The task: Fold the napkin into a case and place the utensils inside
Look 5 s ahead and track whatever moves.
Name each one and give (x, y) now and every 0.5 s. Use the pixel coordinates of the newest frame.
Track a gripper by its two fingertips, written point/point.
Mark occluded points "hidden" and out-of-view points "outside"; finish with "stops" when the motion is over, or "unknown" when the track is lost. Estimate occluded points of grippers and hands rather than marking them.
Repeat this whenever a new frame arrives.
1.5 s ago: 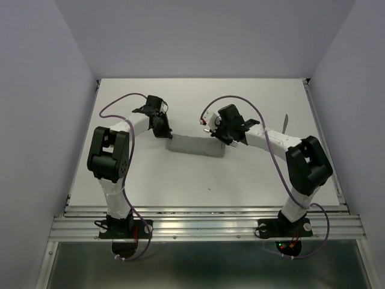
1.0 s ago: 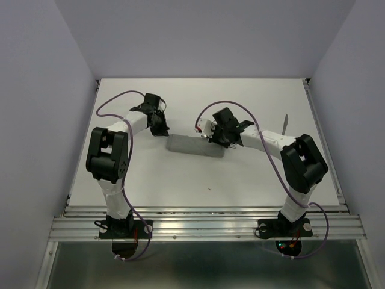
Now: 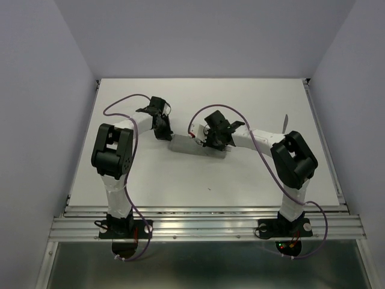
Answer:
grey folded napkin: (197, 146) (202, 148) (207, 150) (211, 152) stops
robot's left gripper: (172, 140)/(172, 140) (181, 136)/(181, 136) (187, 138)/(187, 138) (187, 138)/(187, 138) (188, 139)/(188, 139) (188, 139)/(188, 139) (188, 139)/(188, 139) (187, 140)/(187, 140) (187, 139)/(187, 139) stops
robot's right gripper: (213, 147)/(213, 147) (215, 149)/(215, 149) (216, 149)/(216, 149) (215, 150)/(215, 150) (214, 150)/(214, 150) (213, 148)/(213, 148) (214, 148)/(215, 145) (215, 139)/(218, 134) (234, 123)/(243, 119) (277, 123)/(293, 129) (271, 132)/(286, 139)

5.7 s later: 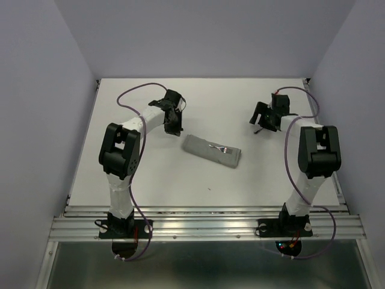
silver table knife: (269, 125) (267, 124) (265, 123) (264, 127) (264, 133) (264, 134) (263, 137) (263, 143) (262, 145) (261, 147) (264, 146)
robot's right gripper: (251, 121)/(264, 126) (248, 106)/(262, 109) (250, 110)/(265, 112) (251, 121)/(266, 124) (252, 131)/(267, 135) (255, 129)/(268, 131) (261, 131)/(263, 131) (262, 138)/(263, 138) (259, 144)/(266, 145) (262, 143)/(262, 143) (262, 139)/(262, 139)

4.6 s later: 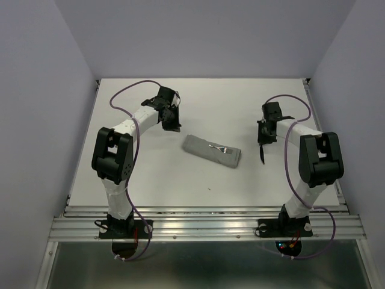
silver table knife: (261, 147) (265, 146) (268, 144) (267, 145) (266, 146) (258, 151) (257, 153) (257, 153) (256, 152) (256, 150) (246, 152)
robot's right gripper: (262, 143)/(262, 143) (262, 139)/(262, 139) (258, 139)/(264, 138) (261, 140)/(270, 139) (262, 140)/(263, 140) (253, 146)/(254, 146) (249, 148)/(255, 147) (253, 150)/(254, 150) (255, 150)/(256, 150) (256, 149)/(257, 149) (244, 146)/(244, 146)

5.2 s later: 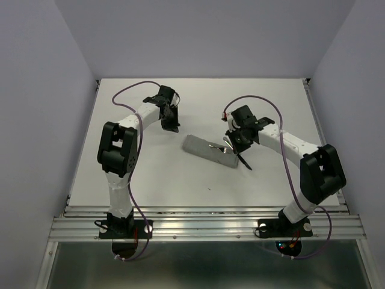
silver table knife: (238, 155) (236, 162) (233, 163) (229, 162) (225, 160) (223, 159) stops
robot's left gripper: (178, 131)/(178, 131) (178, 132)/(178, 132) (178, 133)/(178, 133) (182, 142)/(182, 142) (186, 143)/(186, 143) (188, 141)/(188, 141) (187, 142)/(187, 142) (183, 140)/(183, 140) stops
robot's right gripper: (235, 152)/(235, 152) (232, 160)/(232, 160) (229, 162)/(229, 162) (223, 159)/(223, 159) (219, 157)/(219, 157) (215, 156)/(215, 155) (216, 156)/(217, 154) (224, 161)/(226, 158) (224, 162)/(228, 158) stops

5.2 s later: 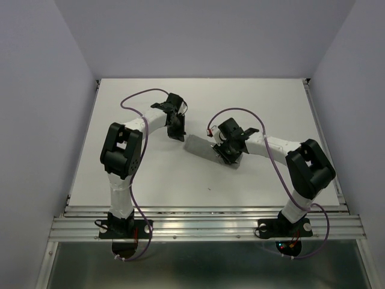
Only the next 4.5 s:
silver table knife: (221, 158) (221, 156) (220, 154) (218, 153) (216, 153) (215, 153) (214, 153) (214, 153) hidden hidden
robot's left gripper: (184, 141)/(184, 141) (184, 141)/(184, 141) (184, 141)/(184, 141) (185, 142)/(185, 142) (185, 142)/(185, 142) (185, 142)/(185, 142) (185, 142)/(185, 142) (185, 142)/(185, 142) (183, 139)/(183, 139) (164, 112)/(164, 112)
robot's right gripper: (226, 162)/(230, 158) (225, 160)/(227, 158) (225, 157)/(226, 155) (223, 157)/(224, 155) (221, 157)/(222, 155) (220, 158)/(221, 156) (219, 158)/(221, 155) (218, 158)/(221, 154) (221, 145)/(233, 135) (257, 126)/(278, 130)

